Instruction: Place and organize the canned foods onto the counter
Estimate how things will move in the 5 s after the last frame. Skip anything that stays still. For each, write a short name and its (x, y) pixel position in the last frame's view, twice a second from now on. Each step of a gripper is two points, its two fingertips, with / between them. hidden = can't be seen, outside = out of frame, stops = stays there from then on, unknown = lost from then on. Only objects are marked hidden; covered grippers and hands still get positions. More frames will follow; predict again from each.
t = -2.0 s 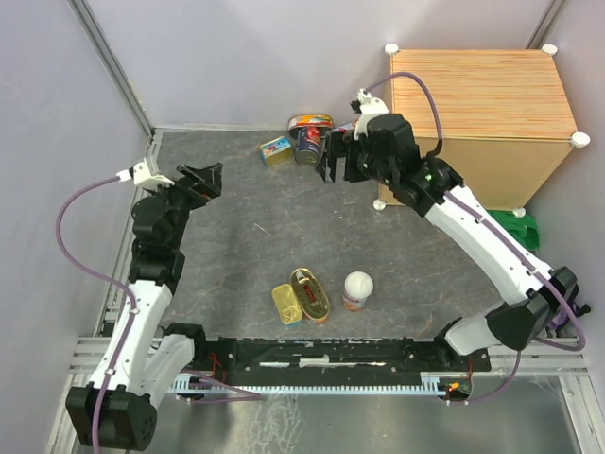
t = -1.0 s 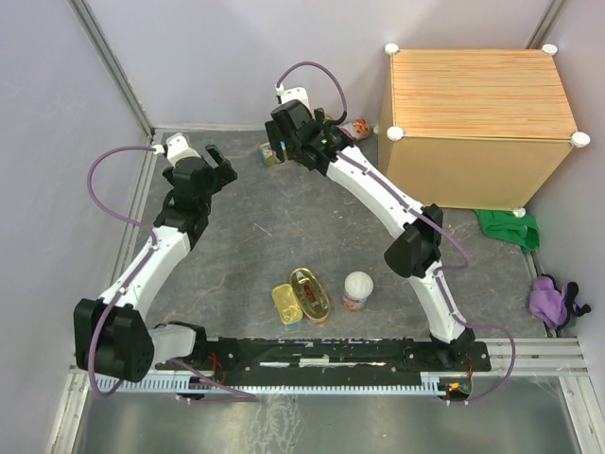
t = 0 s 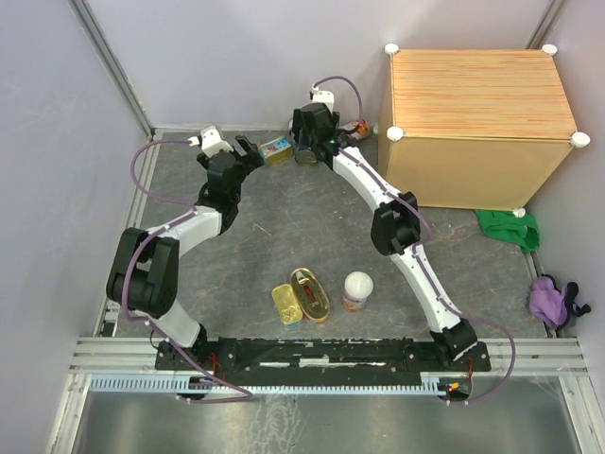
dark blue metal can: (307, 146) (307, 147) (306, 147) (307, 162) (309, 178) (320, 221) (329, 234) (331, 235) stops
robot's left gripper: (229, 156)/(252, 145) (224, 148)/(247, 136) (224, 149)/(246, 137) (217, 159)/(239, 147) (211, 168)/(232, 153) (213, 189)/(230, 171) (225, 193)/(243, 177) (222, 196)/(240, 180) stops
robot's right gripper: (299, 133)/(324, 134) (300, 140)/(323, 141) (299, 143)/(320, 144) (299, 147)/(318, 147) (300, 169)/(320, 167) (312, 221)/(332, 215) (321, 236)/(345, 227) (325, 245)/(350, 236) (320, 241)/(345, 232) (323, 246)/(347, 236) (323, 246)/(346, 237)

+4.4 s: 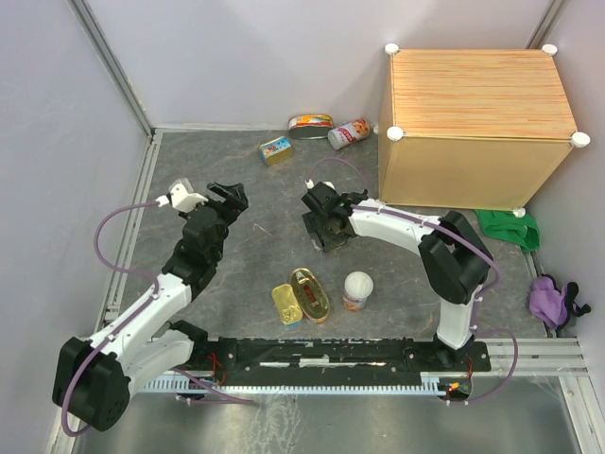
dark blue metal can: (332, 236) (334, 236) (337, 236) (358, 246) (379, 256) (394, 268) (405, 278) (405, 281) stops
robot's left gripper: (220, 200)/(238, 185) (221, 200)/(239, 185) (220, 194)/(238, 178) (220, 189)/(238, 174) (224, 180)/(244, 167) (238, 165)/(260, 152) (252, 144)/(274, 129) (275, 127)/(295, 112) (322, 135)/(344, 130) (332, 126)/(355, 129) (330, 132)/(353, 138)
robot's right gripper: (323, 246)/(347, 236) (323, 246)/(346, 237) (325, 241)/(349, 232) (339, 246)/(364, 235) (365, 248)/(392, 241) (391, 267)/(419, 265) (393, 270)/(422, 269) (393, 265)/(426, 264) (398, 259)/(430, 259) (404, 256)/(437, 258) (411, 257)/(444, 258)

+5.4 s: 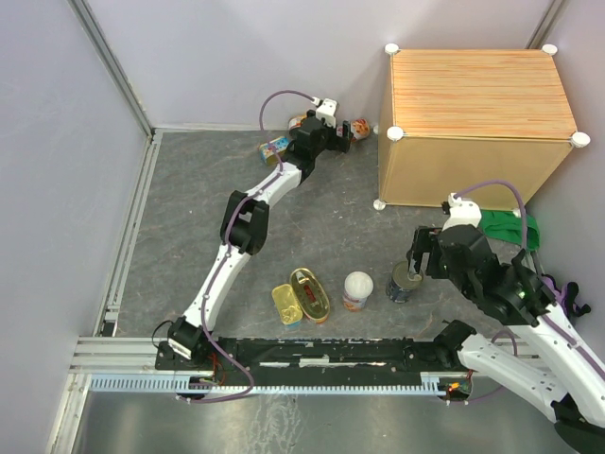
red and white can with plastic lid: (348, 133) (351, 135) (354, 137) (353, 136) (352, 135) (352, 135) (352, 136) (353, 139) (353, 146) (349, 148) (344, 147)
robot's left gripper: (330, 127)/(352, 134) (335, 135)/(353, 143) (339, 148)/(353, 155) (336, 145)/(353, 153) (339, 128)/(357, 137) (337, 139)/(355, 147) (338, 135)/(352, 142) (341, 136)/(352, 143) (342, 142)/(351, 146) (330, 165)/(334, 167) (325, 146)/(344, 149)
robot's right gripper: (408, 253)/(440, 253) (403, 250)/(436, 248) (406, 244)/(439, 243) (404, 244)/(438, 242) (403, 243)/(437, 240) (401, 243)/(434, 238) (397, 238)/(431, 233) (398, 238)/(431, 234) (403, 240)/(437, 235) (403, 234)/(437, 230) (399, 235)/(435, 229)

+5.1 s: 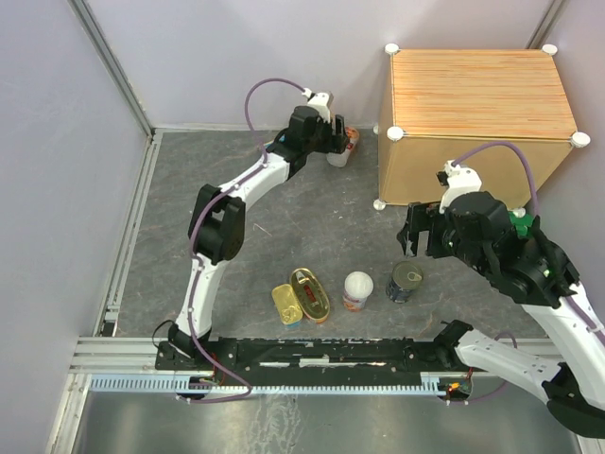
red and white can with plastic lid: (343, 147) (347, 147) (348, 152) (342, 171) (328, 207) (308, 242) (308, 242) (308, 242) (308, 242) (308, 242) (315, 243)
robot's left gripper: (329, 138)/(348, 141) (330, 156)/(352, 158) (339, 153)/(355, 155) (334, 174)/(349, 177) (320, 197)/(336, 199) (316, 200)/(316, 200) (275, 203)/(292, 205) (253, 214)/(276, 213) (241, 215)/(264, 212) (241, 216)/(264, 213) (248, 215)/(272, 212)
robot's right gripper: (399, 234)/(435, 229) (394, 231)/(431, 223) (392, 231)/(428, 222) (391, 229)/(427, 221) (377, 227)/(413, 221) (359, 223)/(392, 216) (329, 236)/(360, 224) (300, 238)/(329, 223) (294, 244)/(321, 229) (298, 244)/(318, 233) (307, 241)/(328, 230)

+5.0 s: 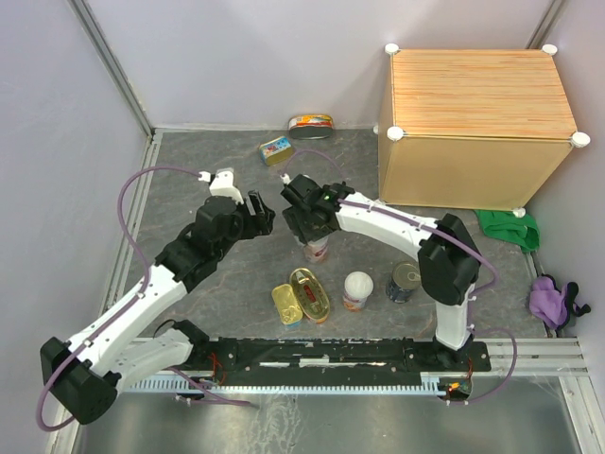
red and white can with plastic lid: (315, 243) (362, 243) (395, 247) (414, 253) (422, 260) stops
robot's left gripper: (248, 215)/(271, 212) (266, 196)/(289, 193) (285, 164)/(309, 161) (298, 132)/(320, 125) (293, 128)/(312, 119) (303, 121)/(322, 115) (305, 113)/(323, 107) (300, 123)/(317, 117) (300, 150)/(317, 145) (299, 164)/(317, 159) (306, 126)/(325, 121)
robot's right gripper: (306, 242)/(326, 231) (351, 239)/(374, 232) (385, 245)/(410, 242) (409, 257)/(435, 257) (409, 256)/(435, 258) (404, 250)/(438, 253) (402, 241)/(436, 244) (401, 224)/(435, 227) stops

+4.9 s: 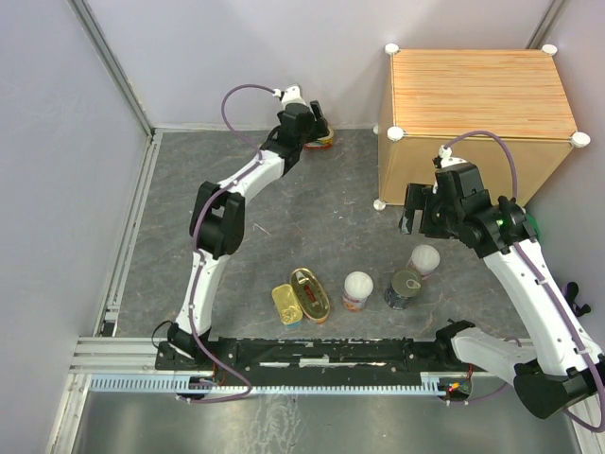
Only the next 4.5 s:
oval gold tin with orange label: (311, 136) (311, 137) (311, 138) (310, 138) (308, 141) (308, 154) (307, 187) (309, 220) (303, 250) (294, 259)
robot's left gripper: (306, 128)/(325, 123) (306, 133)/(324, 129) (306, 132)/(324, 129) (305, 137)/(321, 135) (304, 145)/(321, 143) (306, 159)/(321, 158) (310, 196)/(326, 198) (304, 236)/(319, 239) (290, 268)/(304, 272) (263, 271)/(283, 274)
robot's right gripper: (402, 224)/(437, 227) (398, 216)/(432, 219) (392, 210)/(426, 213) (387, 207)/(420, 210) (390, 208)/(423, 210) (392, 214)/(426, 216) (393, 217)/(427, 219) (392, 218)/(426, 220) (359, 211)/(394, 206) (311, 188)/(343, 182)

